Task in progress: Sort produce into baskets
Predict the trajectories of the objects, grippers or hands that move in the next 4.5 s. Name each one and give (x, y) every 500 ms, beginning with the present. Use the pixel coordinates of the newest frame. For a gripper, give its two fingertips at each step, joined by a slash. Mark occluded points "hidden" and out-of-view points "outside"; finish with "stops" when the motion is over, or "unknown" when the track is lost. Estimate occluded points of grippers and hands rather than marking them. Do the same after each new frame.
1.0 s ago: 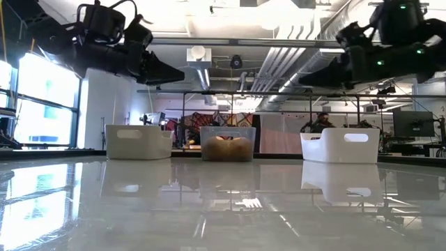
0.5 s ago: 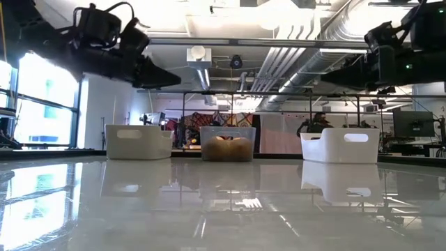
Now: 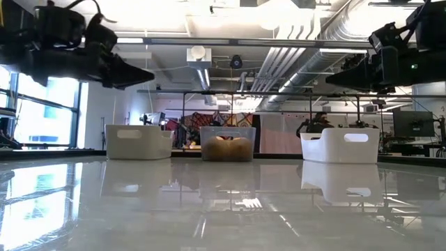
robot's left gripper: (156, 77)/(156, 77) (138, 86)/(138, 86) (122, 72)/(122, 72) (122, 77)/(122, 77) (123, 82)/(123, 82) stops
robot's right gripper: (326, 81)/(326, 81) (329, 84)/(329, 84) (333, 87)/(333, 87) (336, 91)/(336, 91) (336, 96)/(336, 96) stops

